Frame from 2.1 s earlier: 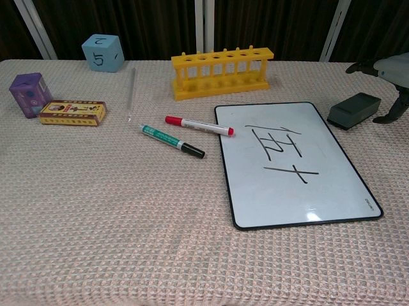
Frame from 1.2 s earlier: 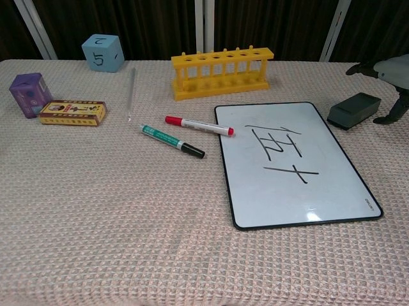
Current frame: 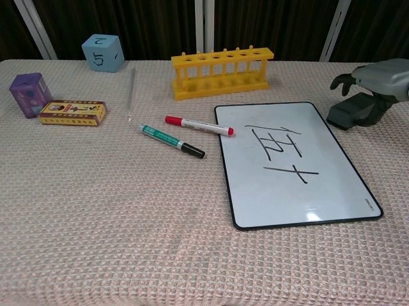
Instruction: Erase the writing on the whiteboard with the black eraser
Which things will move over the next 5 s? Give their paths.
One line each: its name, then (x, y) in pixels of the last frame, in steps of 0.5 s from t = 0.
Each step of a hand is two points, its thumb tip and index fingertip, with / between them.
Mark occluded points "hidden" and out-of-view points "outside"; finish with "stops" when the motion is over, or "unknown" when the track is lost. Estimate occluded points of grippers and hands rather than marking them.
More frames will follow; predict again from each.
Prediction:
black eraser: (353, 111) (356, 113) (353, 107) (343, 104) (326, 146) (312, 163) (285, 157) (273, 145) (280, 133) (304, 139) (295, 135)
five-fingered robot hand: (356, 122)/(332, 88) (355, 126)/(338, 105) (352, 119)/(338, 99) (344, 116)/(327, 94) (332, 159)/(305, 138) (318, 177)/(291, 157) (290, 170)/(266, 151) (279, 157)/(256, 137) (285, 145)/(265, 124) (307, 152)/(287, 130) (298, 147)/(278, 126)

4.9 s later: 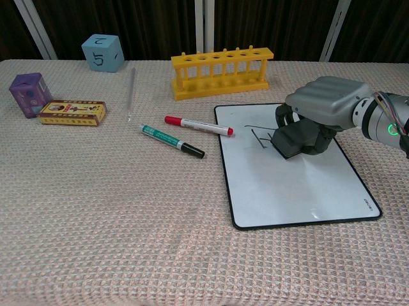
black eraser: (298, 137) (280, 129) (271, 131) (276, 142) (279, 143) (283, 132) (276, 123) (266, 117) (260, 112) (256, 114) (257, 124)
five-fingered robot hand: (302, 149)/(282, 128) (281, 140)/(263, 119) (274, 143)/(255, 121) (280, 154)/(259, 131) (282, 155)/(262, 132) (285, 144)/(266, 121) (277, 135)/(261, 112) (267, 128)/(252, 105) (261, 124)/(247, 101) (257, 127)/(243, 104) (259, 137)/(243, 113)

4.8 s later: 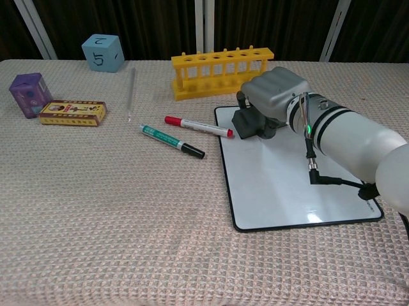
black eraser: (256, 120) (259, 131) (258, 107) (253, 109) (255, 117) (281, 133) (291, 156) (302, 177) (327, 170) (399, 101) (398, 119)
five-fingered robot hand: (258, 133)/(243, 109) (260, 143)/(243, 120) (259, 119)/(246, 96) (254, 121)/(242, 99) (256, 129)/(241, 106) (284, 145)/(265, 122) (295, 170)/(272, 148) (309, 192)/(281, 170) (333, 185)/(305, 163) (401, 113)/(384, 91) (400, 131)/(382, 109)

